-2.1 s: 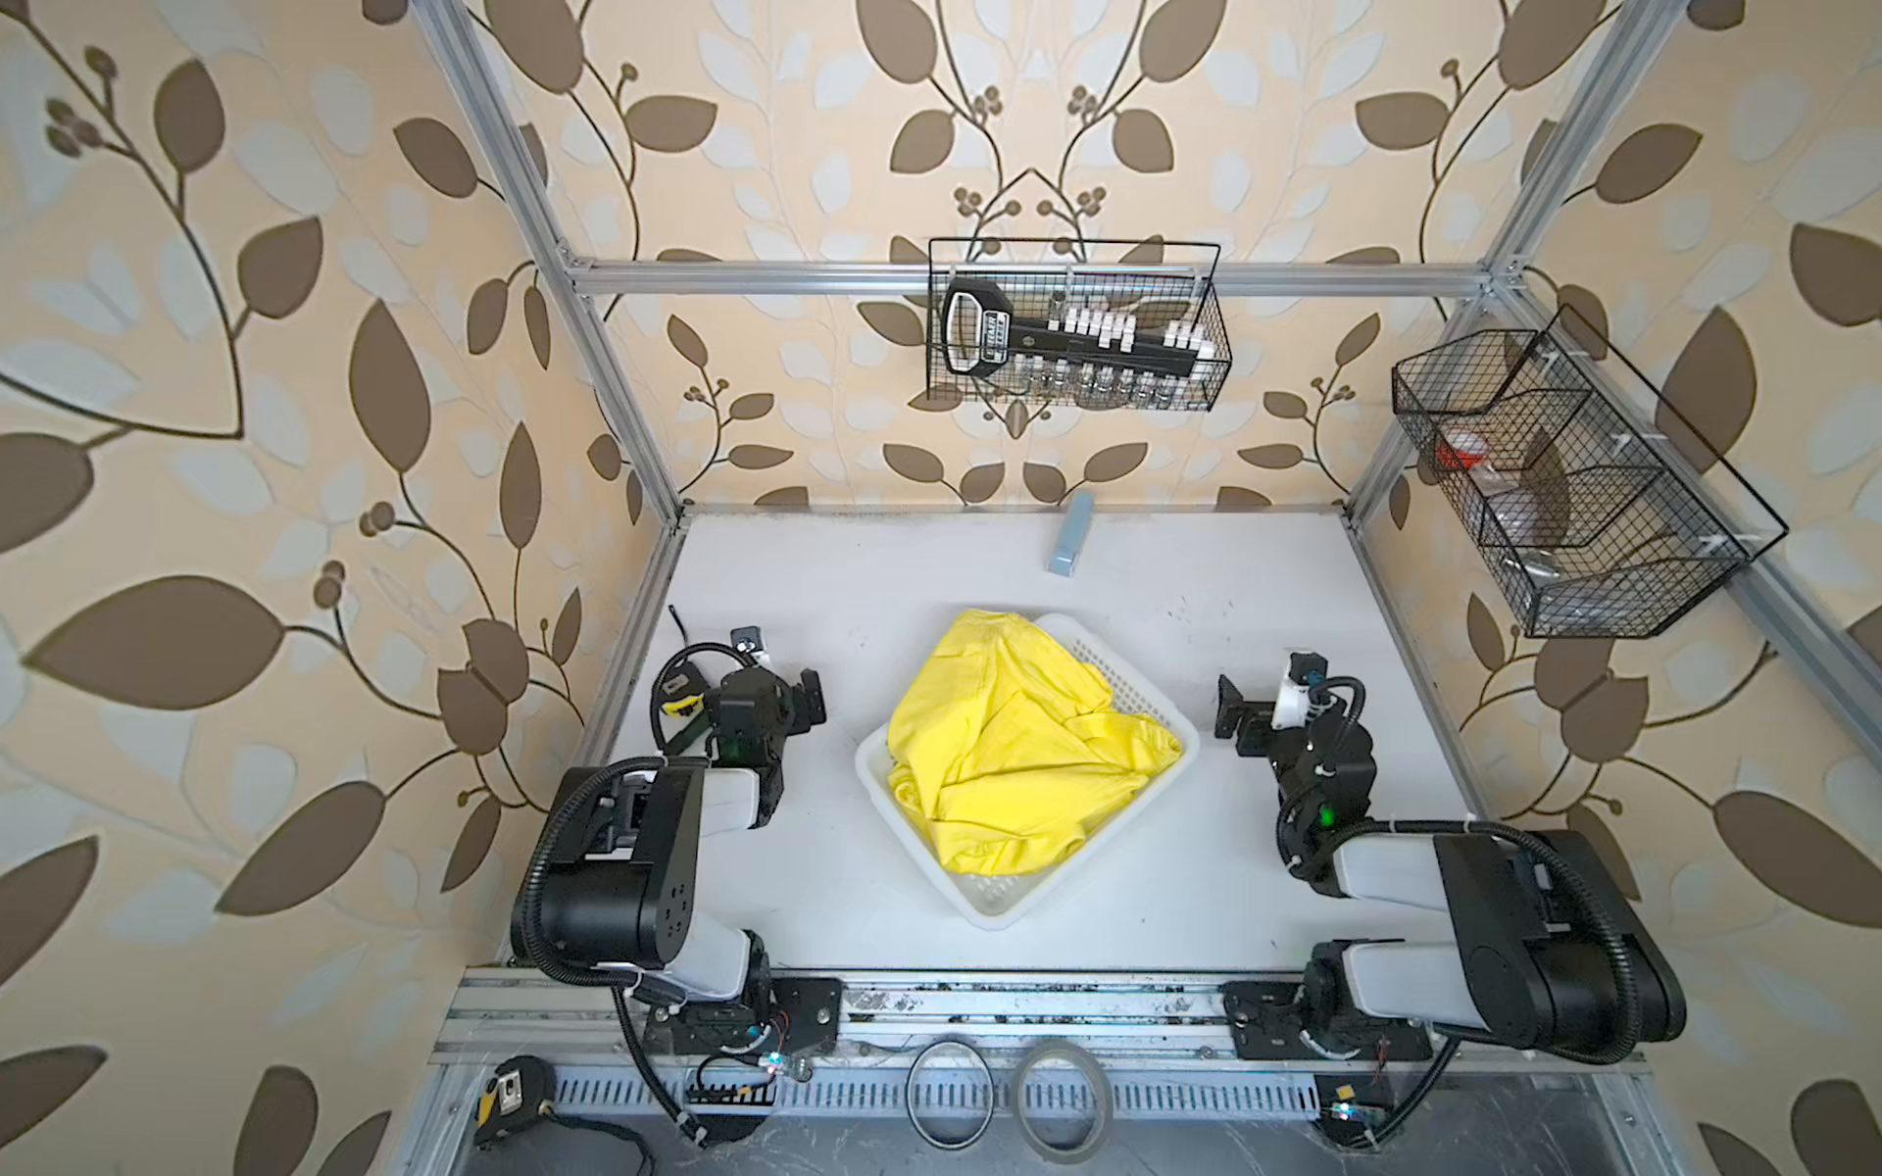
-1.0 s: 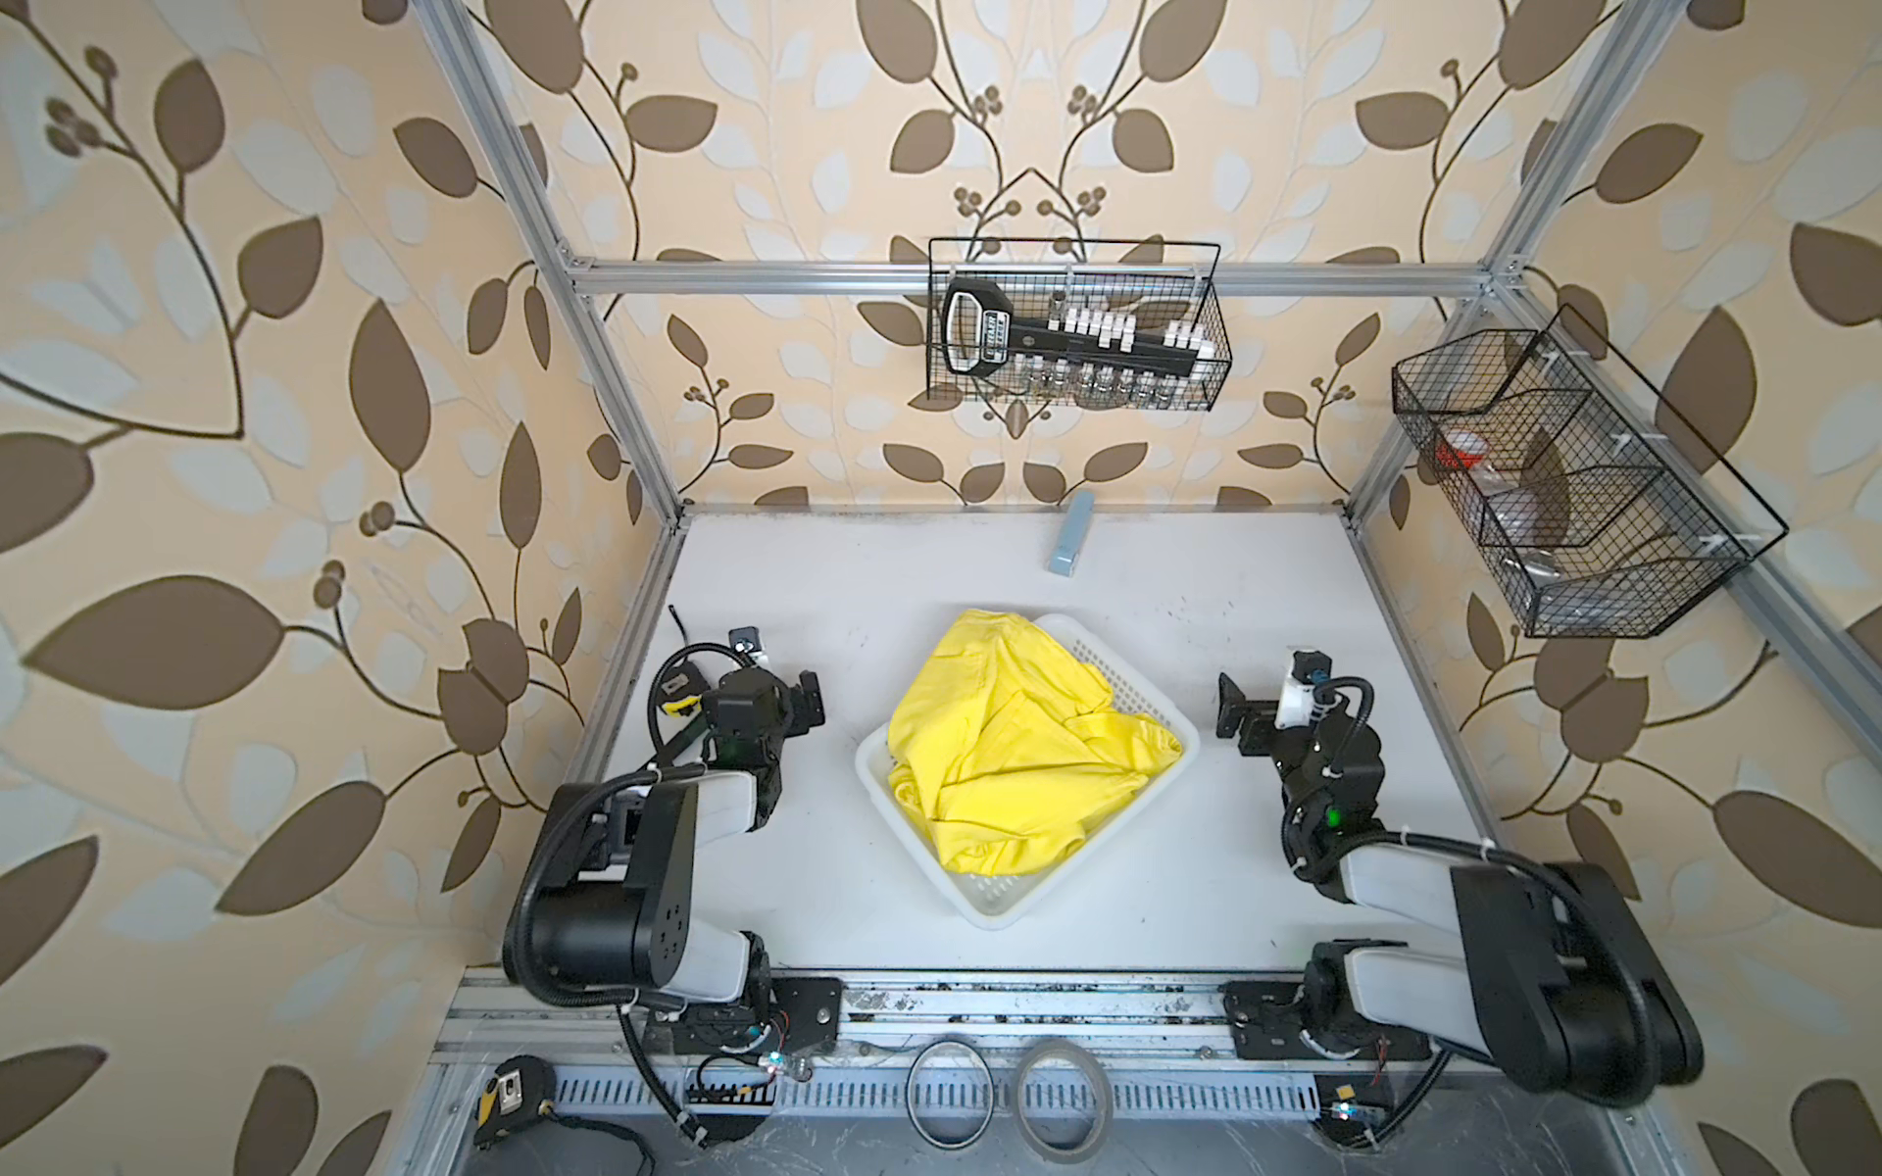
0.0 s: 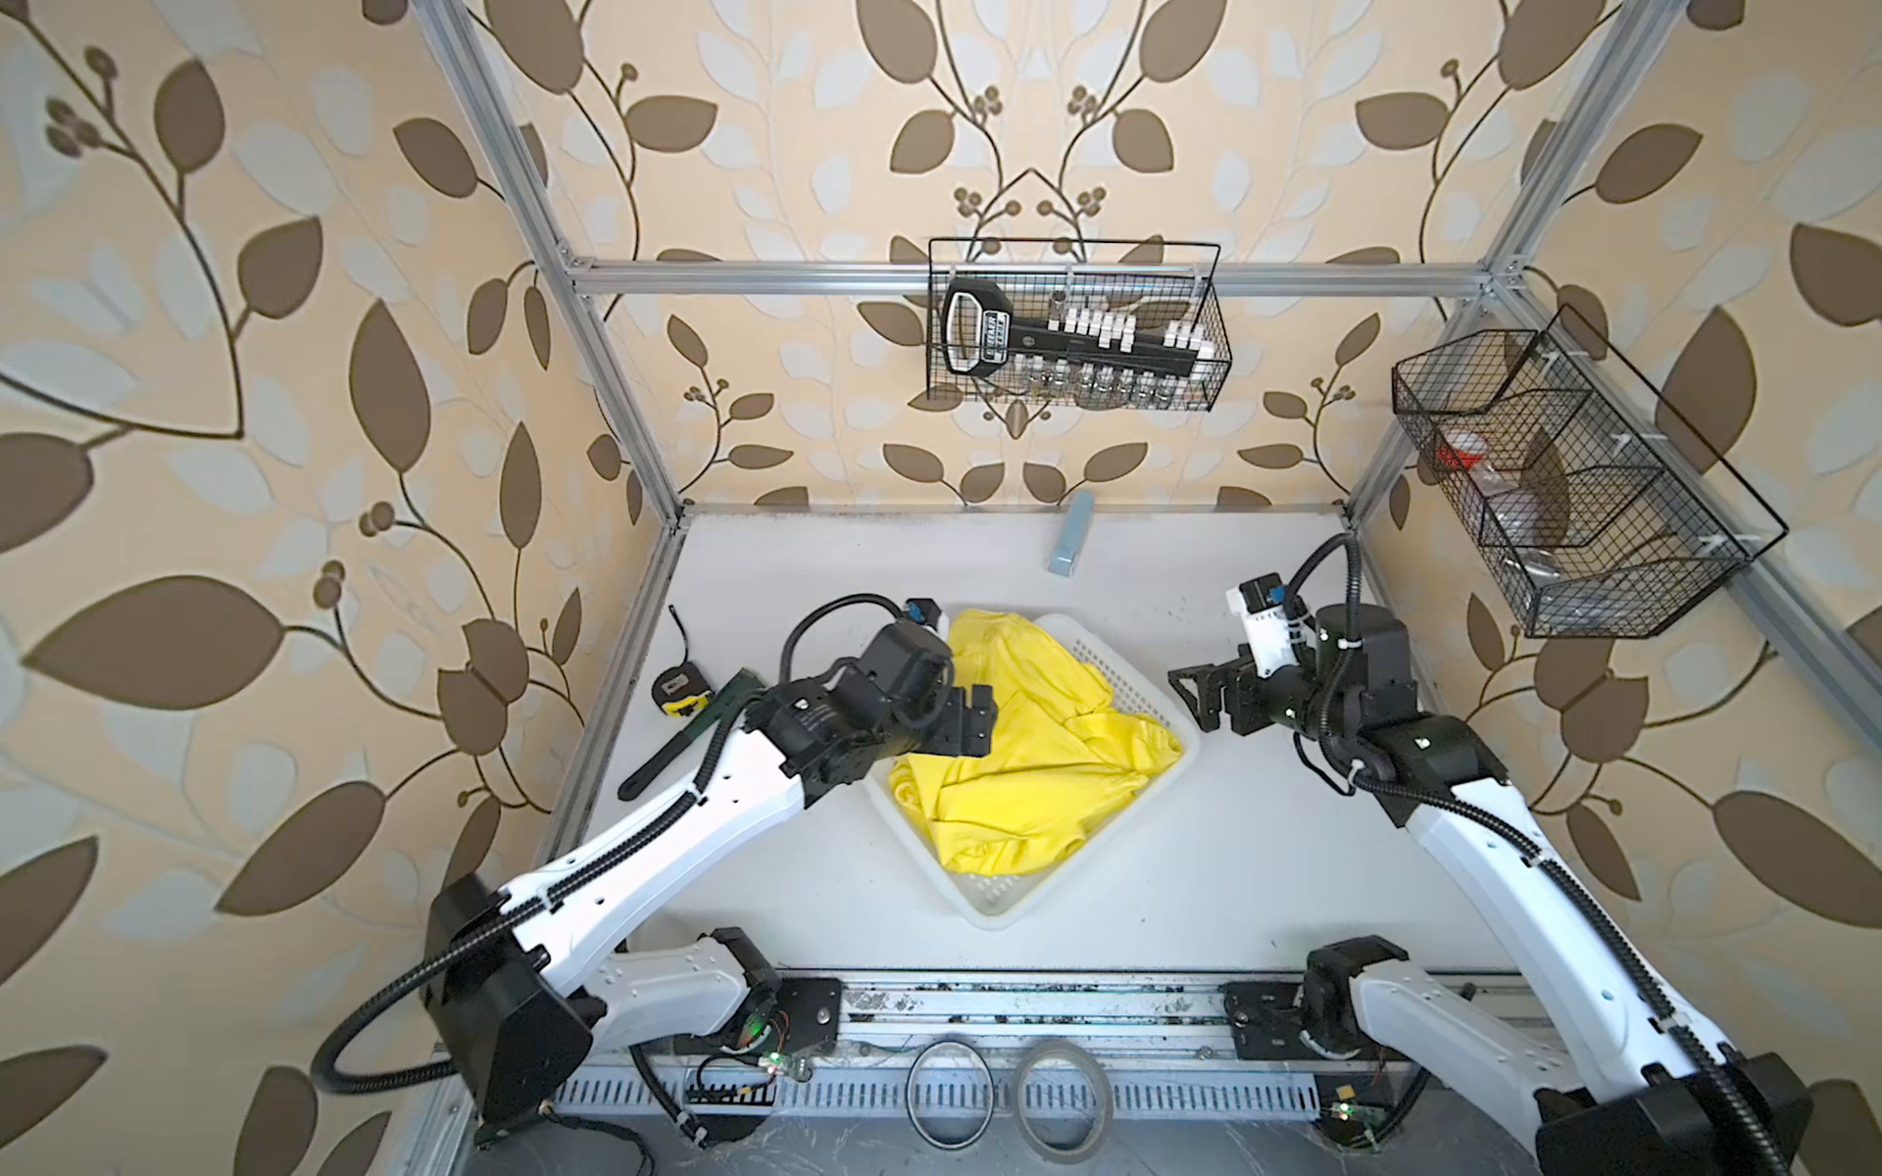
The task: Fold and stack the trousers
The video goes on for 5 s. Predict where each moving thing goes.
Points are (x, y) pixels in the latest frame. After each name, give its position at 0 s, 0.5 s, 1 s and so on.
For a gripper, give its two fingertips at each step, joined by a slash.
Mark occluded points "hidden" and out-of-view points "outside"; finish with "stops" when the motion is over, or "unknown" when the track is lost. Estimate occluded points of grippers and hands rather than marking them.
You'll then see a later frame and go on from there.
yellow trousers: (1017, 747) (1019, 747) (1020, 747) (1018, 731) (1001, 708) (900, 706) (850, 700) (866, 711) (891, 726) stops
white plastic basket: (1026, 767) (1026, 767) (1028, 767) (1044, 747) (1075, 712) (1153, 672) (1201, 633) (1199, 611) (1194, 594) stops
robot's left gripper: (917, 706)/(994, 712) (956, 744)/(1029, 756) (984, 763)/(1003, 767) (1006, 722)/(1009, 722) (908, 642)/(912, 643) (717, 634)/(720, 634) (625, 651)/(629, 650) (705, 676)/(709, 675) (862, 681)/(935, 688) (964, 670)/(1027, 689) (1014, 671)/(1035, 677)
robot's right gripper: (1169, 677)/(1232, 654) (1126, 701)/(1180, 674) (1113, 689)/(1152, 670) (1113, 672)/(1124, 666) (1178, 660)/(1187, 657) (1279, 655)/(1289, 654) (1328, 645)/(1339, 646) (1331, 602)/(1342, 603) (1313, 607)/(1325, 607) stops

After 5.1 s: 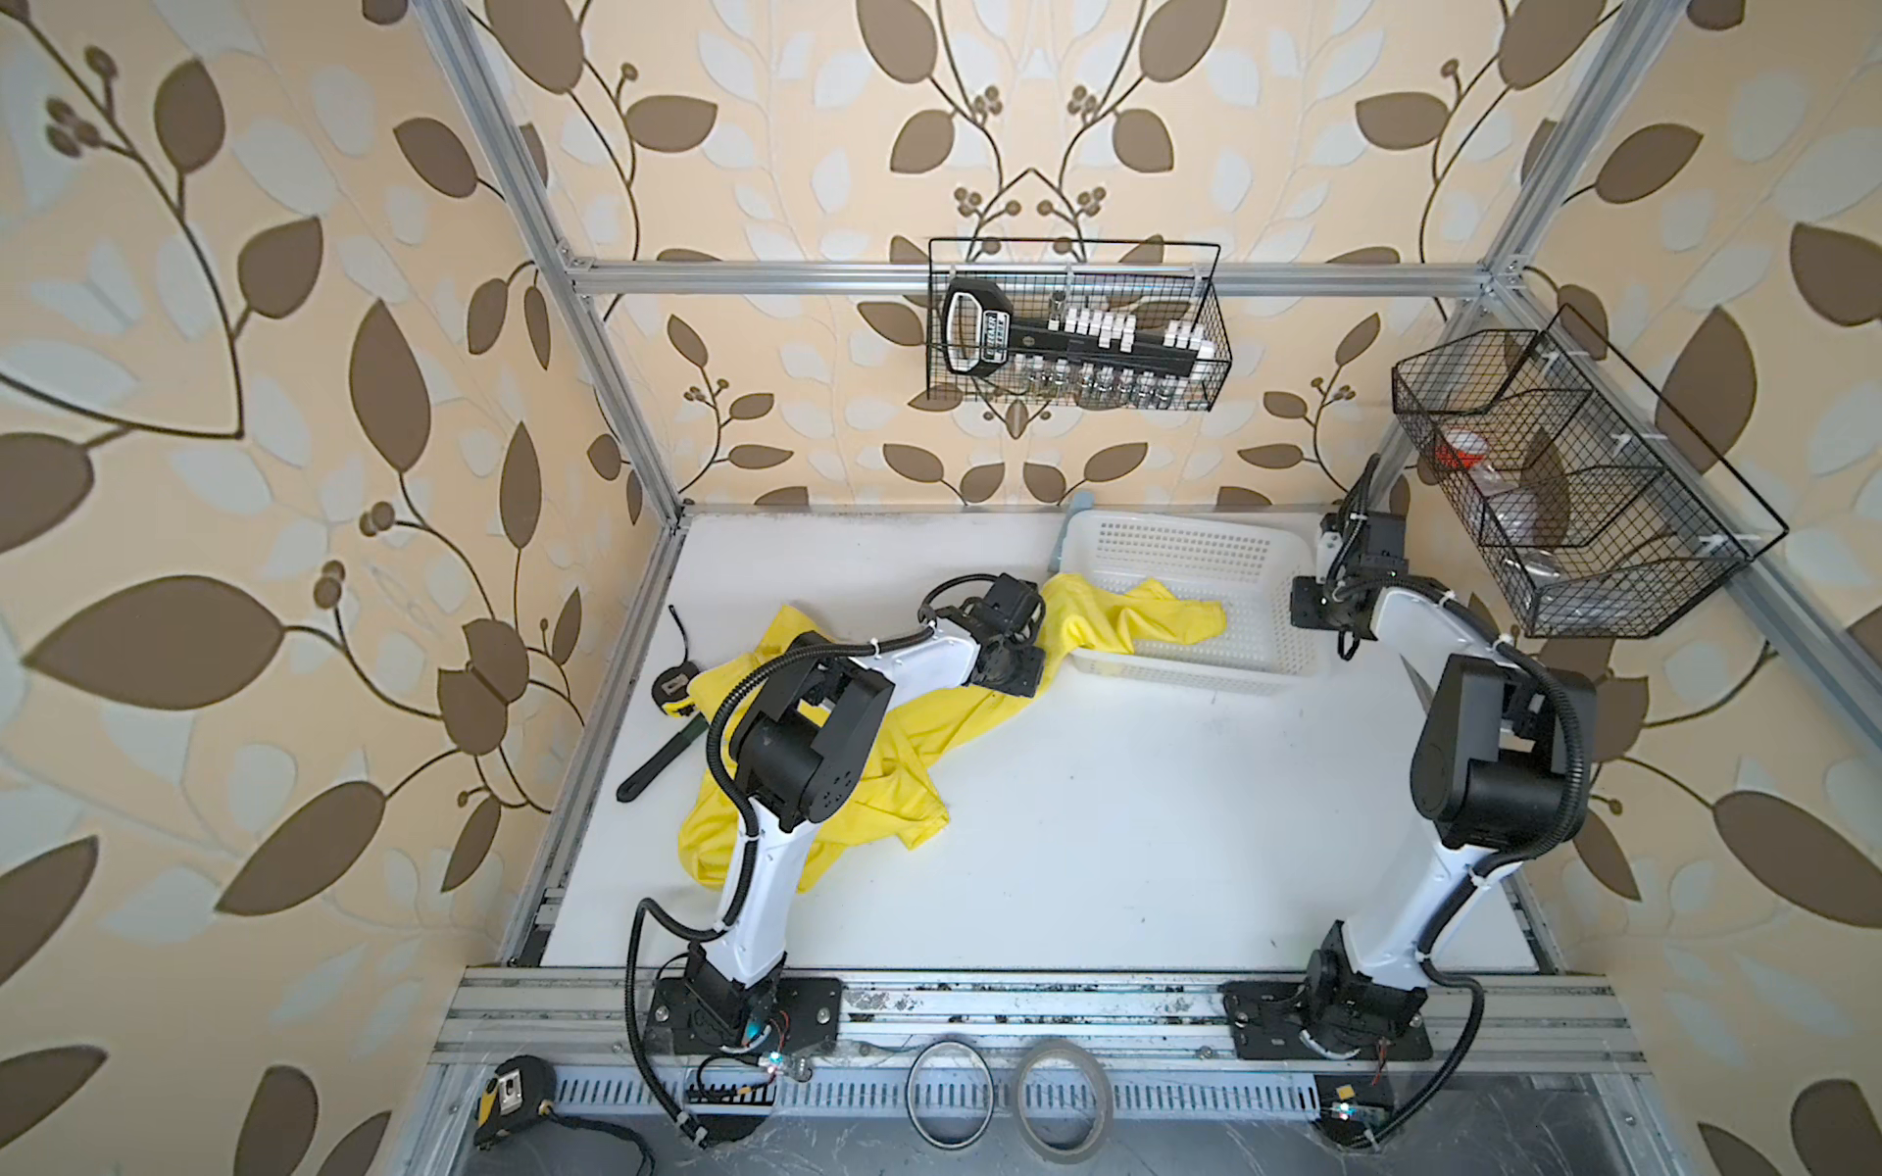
yellow trousers: (876, 732) (872, 733) (867, 735) (866, 743) (867, 750) (870, 750) (870, 750) (870, 750) (870, 750) (933, 730) (1015, 709)
white plastic basket: (1185, 597) (1188, 582) (1191, 560) (1193, 544) stops
robot's left gripper: (1021, 675)/(1027, 676) (923, 695)/(923, 695) (856, 724)/(857, 724) (801, 740)/(802, 740) (915, 737)/(916, 737) (1007, 758)/(1016, 761) (879, 697)/(944, 709) (700, 761)/(773, 739) (762, 745)/(794, 731) (786, 690)/(788, 689) (871, 555)/(872, 555)
robot's right gripper: (1304, 605)/(1315, 605) (1304, 594)/(1315, 594) (1311, 565)/(1324, 566) (1301, 542)/(1319, 542) (1272, 544)/(1335, 540) (1249, 560)/(1323, 554) (1107, 652)/(1168, 636) (989, 727)/(1052, 706) (977, 756)/(1015, 742) (1085, 722)/(1086, 722) (1320, 635)/(1321, 636)

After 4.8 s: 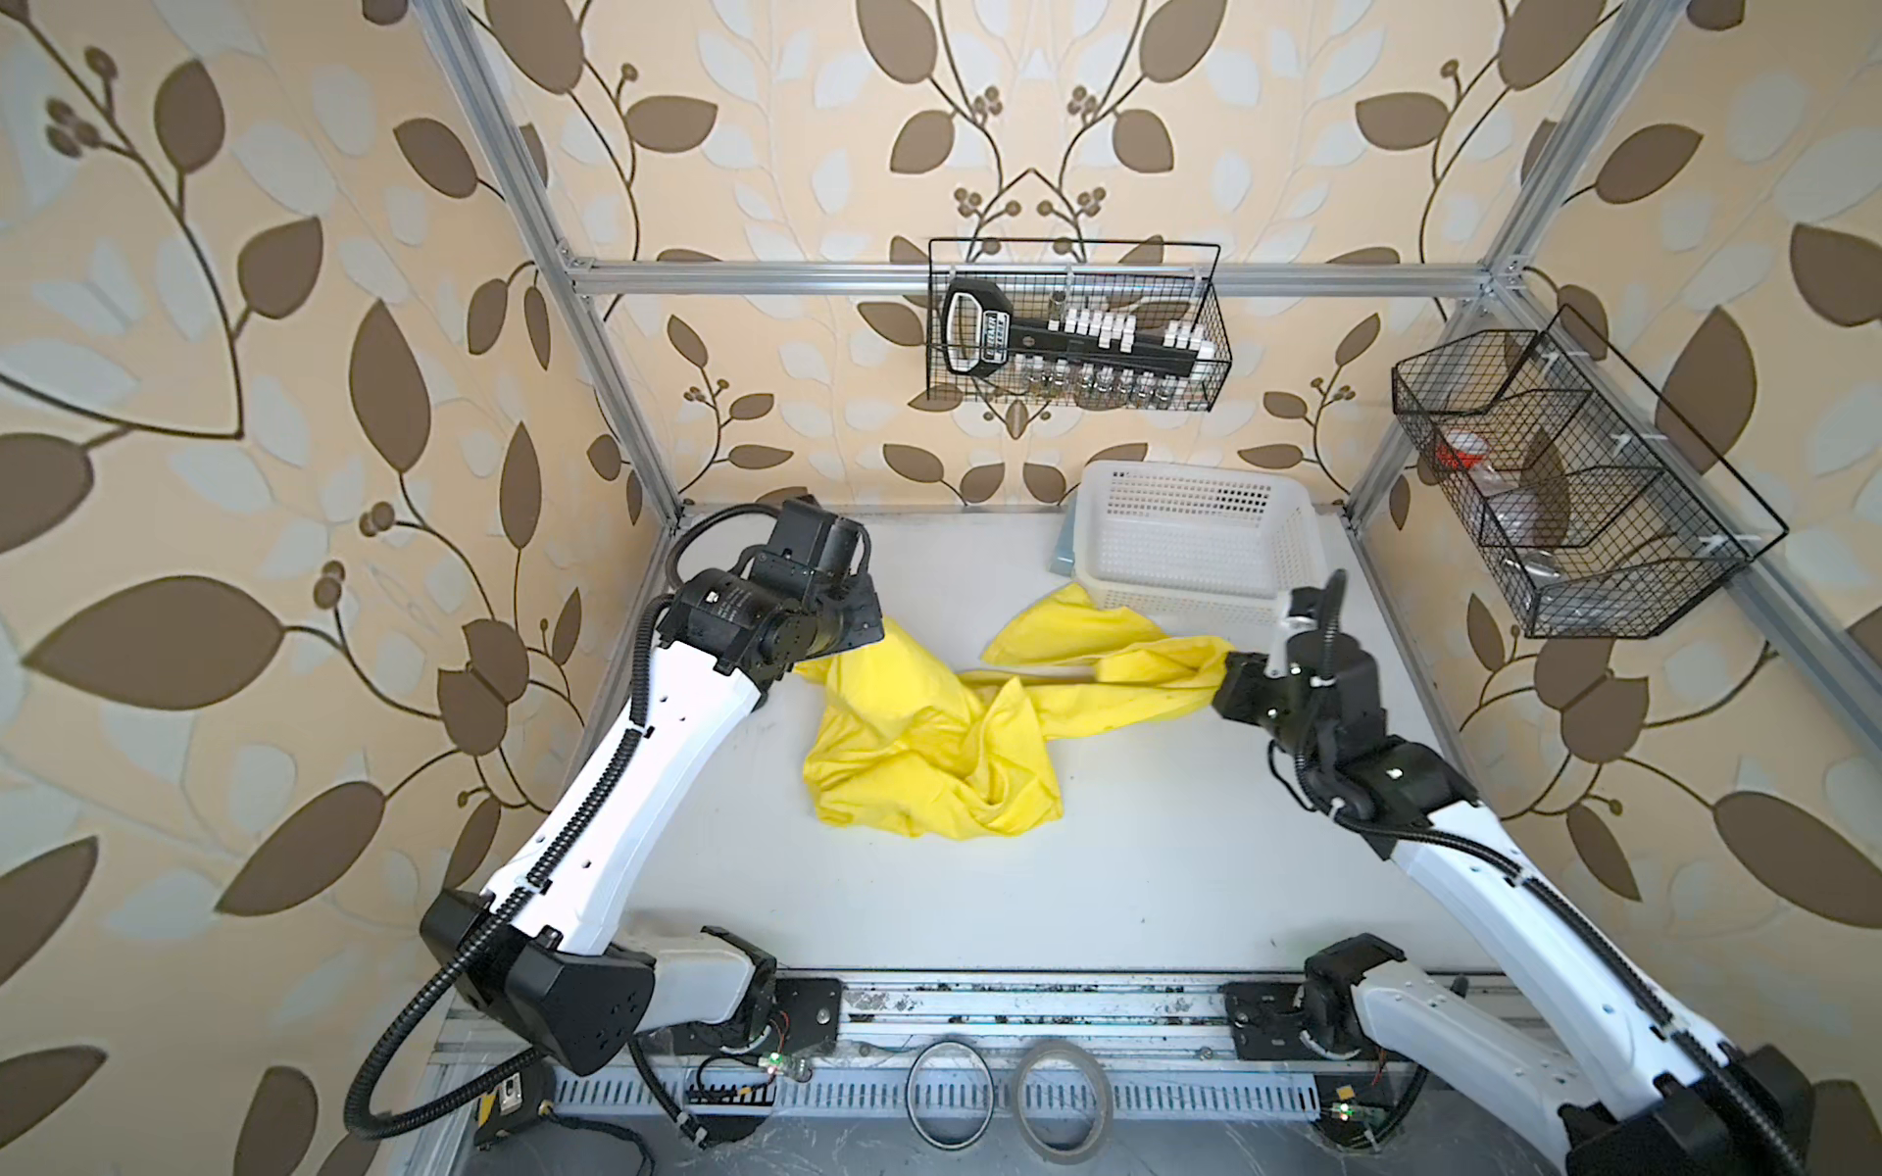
yellow trousers: (973, 717) (1076, 697) (1070, 756) (1077, 755) (1080, 752) (1080, 748) (1077, 727) (1093, 713) (1099, 719) (1104, 725) (1057, 755)
robot's left gripper: (850, 613)/(851, 613) (857, 553)/(859, 553) (837, 711)/(839, 711) (844, 691)/(845, 691) (857, 652)/(858, 652) (853, 648)/(854, 648) (832, 643)/(833, 643) (799, 637)/(801, 637) (808, 691)/(809, 691) (829, 659)/(830, 659) (784, 668)/(785, 668)
robot's right gripper: (1228, 658)/(1229, 658) (1348, 634)/(1348, 635) (1245, 762)/(1247, 763) (1202, 723)/(1255, 741) (1088, 852)/(1158, 825) (1090, 866)/(1117, 854) (1209, 726)/(1210, 727) (1423, 679)/(1424, 680) (1321, 739)/(1322, 739) (1356, 678)/(1357, 679) (1408, 685)/(1409, 686)

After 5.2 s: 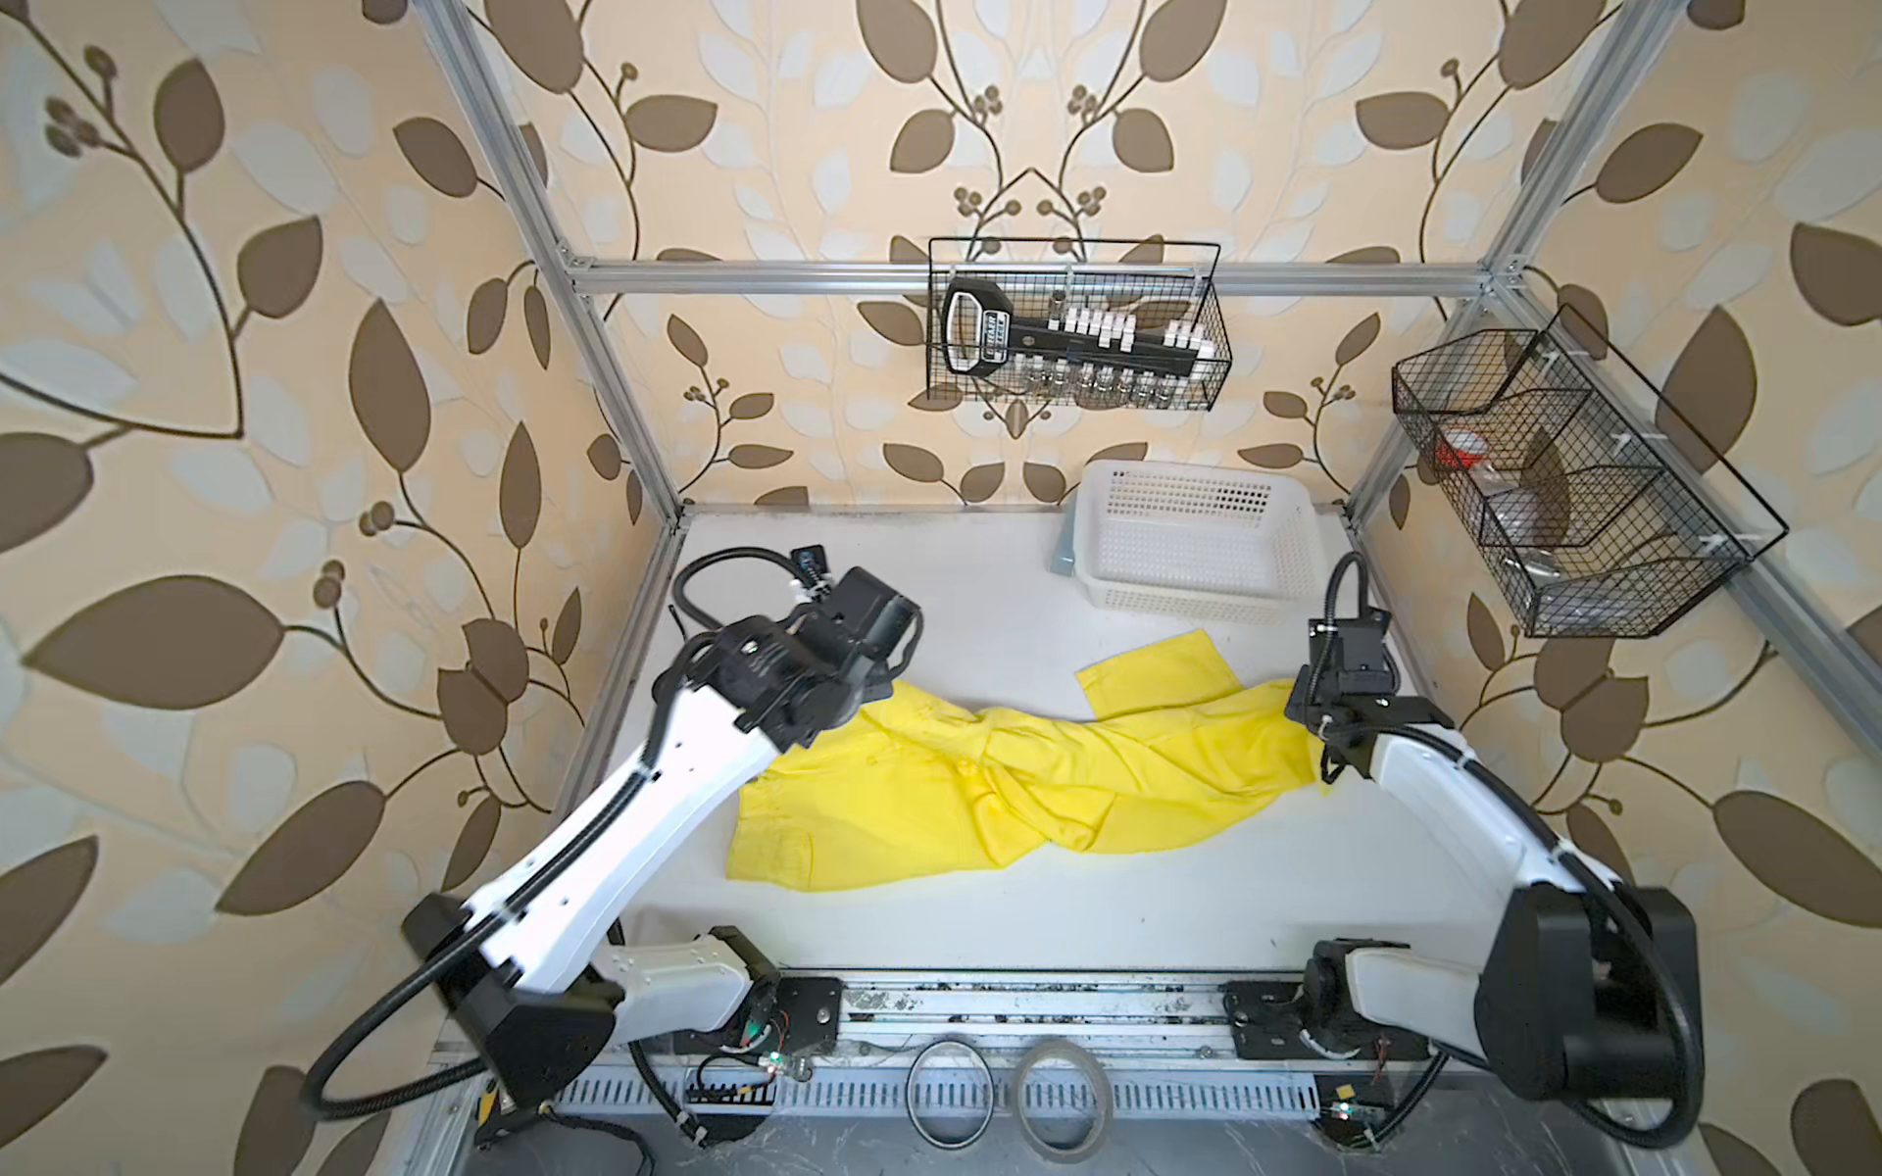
yellow trousers: (1026, 773) (1024, 764) (1023, 759) (1023, 756) (1023, 756) (1023, 756) (1023, 735) (1023, 709) (1020, 729) (1036, 728) (1044, 726)
robot's left gripper: (835, 661)/(837, 660) (852, 651)/(854, 651) (847, 636)/(886, 628) (783, 689)/(842, 671) (747, 839)/(796, 799) (772, 844)/(800, 815) (796, 810)/(797, 809) (775, 721)/(776, 720) (780, 743)/(781, 742) (764, 738)/(765, 737) (757, 729)/(758, 728)
robot's right gripper: (1334, 699)/(1336, 699) (1262, 687)/(1298, 692) (1185, 703)/(1249, 703) (1151, 806)/(1224, 810) (1181, 812)/(1247, 840) (1177, 802)/(1227, 826) (1193, 809)/(1197, 811) (1271, 723)/(1272, 723) (1245, 707)/(1246, 708) (1176, 669)/(1207, 677) (1284, 664)/(1325, 689)

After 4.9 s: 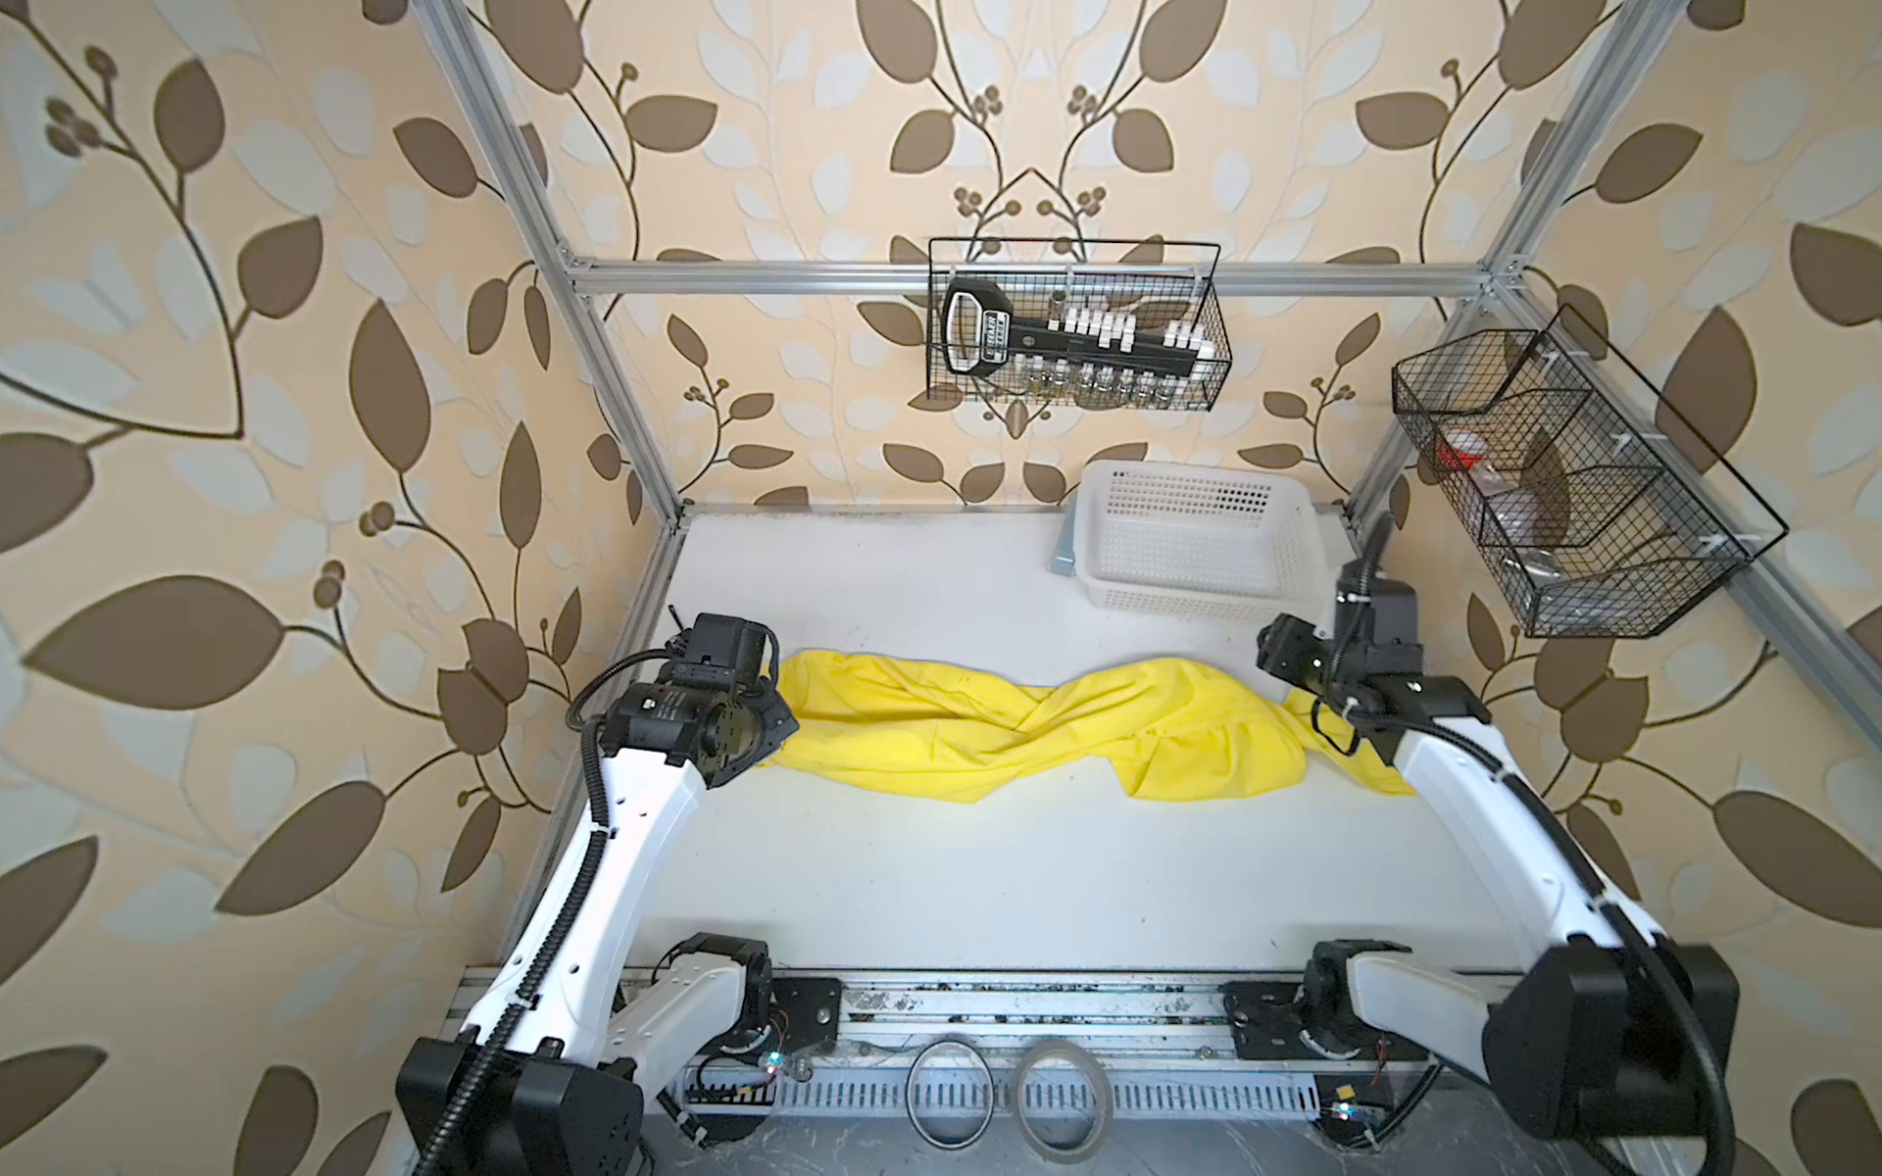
yellow trousers: (1044, 726) (1044, 726) (1044, 726) (1082, 664) (1066, 676) (1039, 736) (1047, 750) (1047, 750) (1047, 749) (1047, 743) (1053, 721)
robot's left gripper: (757, 734)/(758, 732) (759, 726)/(761, 725) (755, 725)/(756, 724) (742, 641)/(744, 640) (743, 641)/(745, 640) (716, 700)/(717, 699) (715, 719)/(717, 718) (718, 713)/(720, 712) (721, 708)/(723, 707) (729, 707)/(730, 706) (729, 638)/(731, 637)
robot's right gripper: (1260, 637)/(1302, 655) (1257, 712)/(1289, 747) (1262, 712)/(1269, 724) (1346, 587)/(1346, 588) (1303, 644)/(1303, 645) (1275, 787)/(1275, 787) (1262, 809)/(1296, 845) (1300, 758)/(1332, 798) (1298, 740)/(1323, 756) (1350, 743)/(1350, 744) (1389, 642)/(1390, 643)

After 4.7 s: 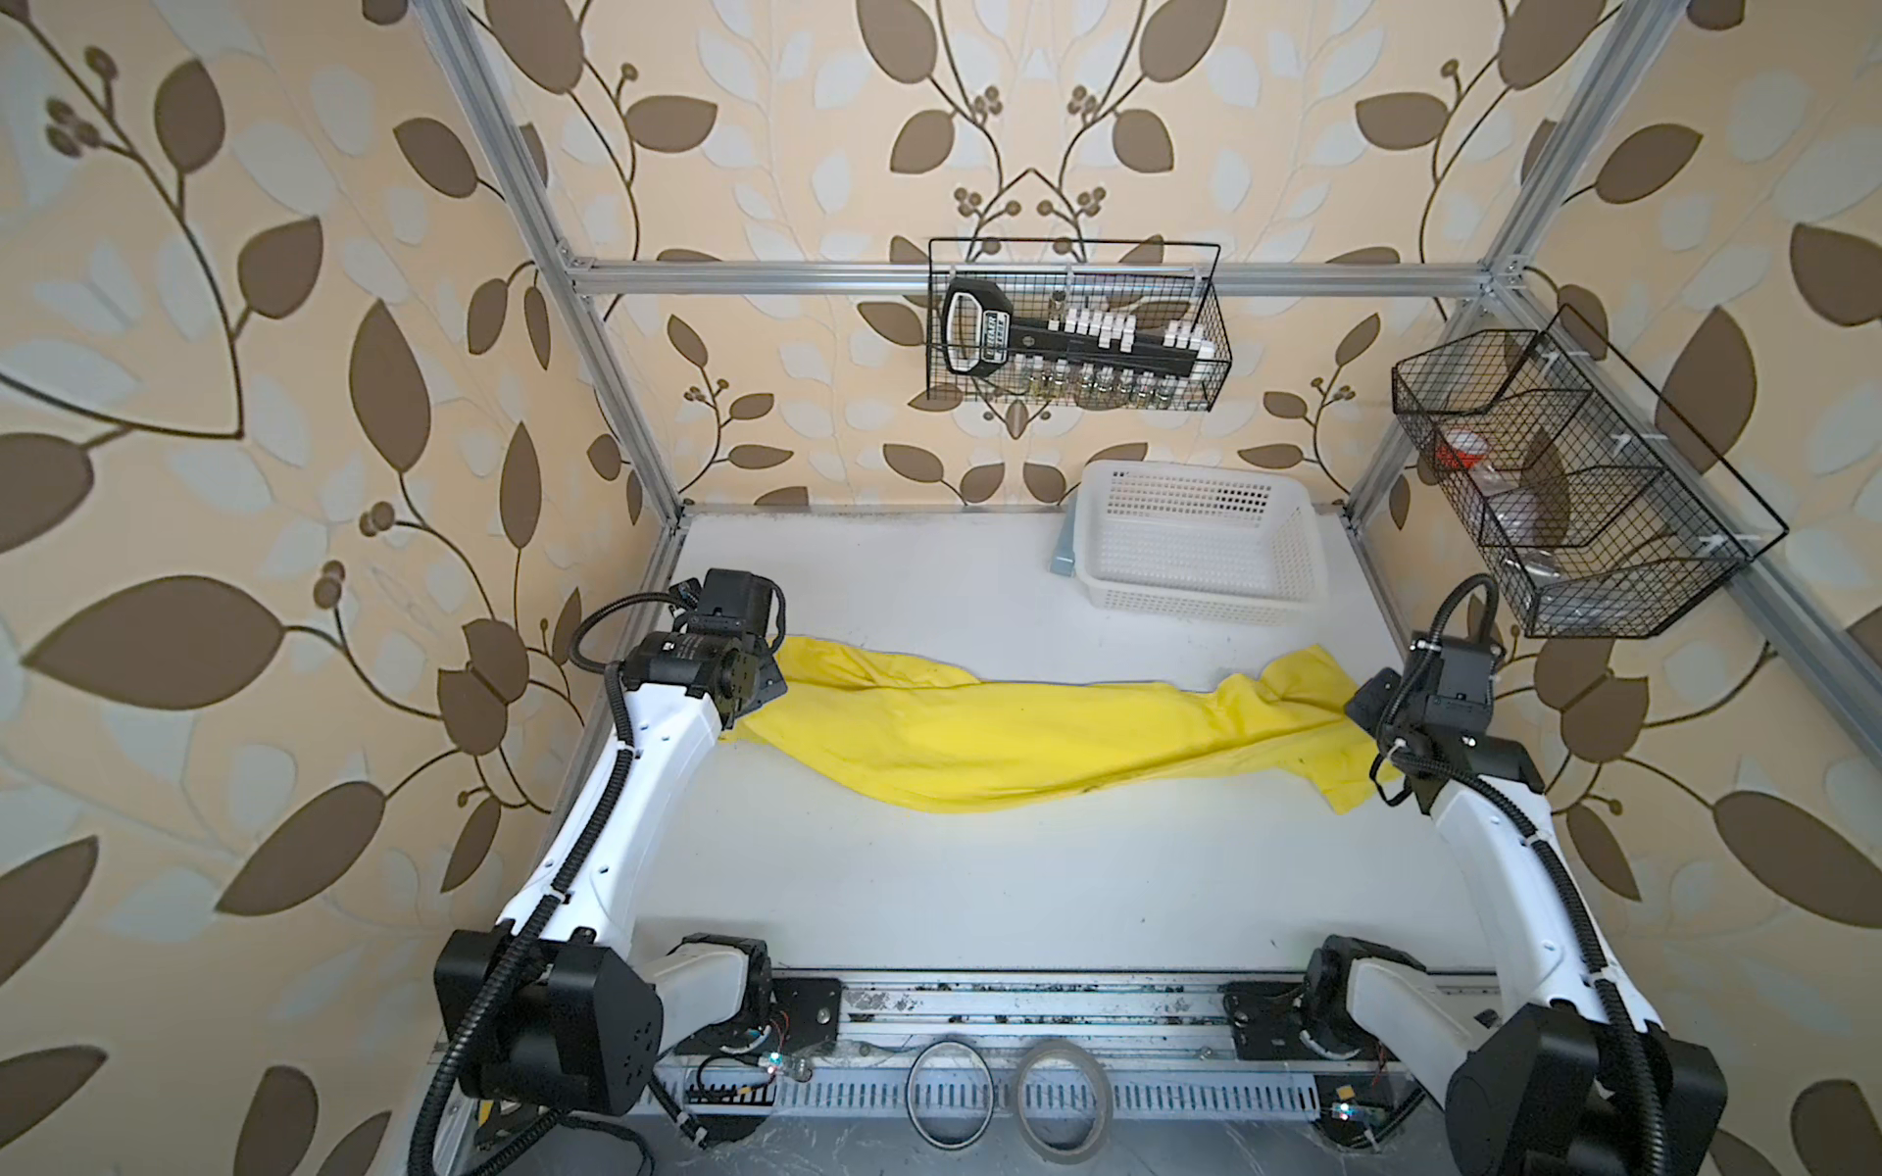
yellow trousers: (1047, 729) (1058, 714) (1065, 706) (1052, 723) (1073, 710) (1057, 743) (1047, 778) (1054, 801) stops
robot's left gripper: (729, 690)/(731, 689) (728, 589)/(729, 588) (717, 632)/(718, 631) (711, 664)/(712, 664) (713, 618)/(715, 617) (725, 747)/(727, 746) (727, 804)/(729, 803) (712, 840)/(720, 830) (696, 841)/(730, 795) (776, 782)/(824, 741) (801, 694)/(852, 657)
robot's right gripper: (1386, 705)/(1386, 706) (1382, 617)/(1383, 618) (1392, 654)/(1392, 655) (1391, 735)/(1391, 736) (1491, 657)/(1492, 657) (1457, 782)/(1457, 782) (1505, 837)/(1505, 838) (1470, 847)/(1480, 866) (1418, 789)/(1442, 835) (1274, 776)/(1314, 814) (1267, 730)/(1324, 772)

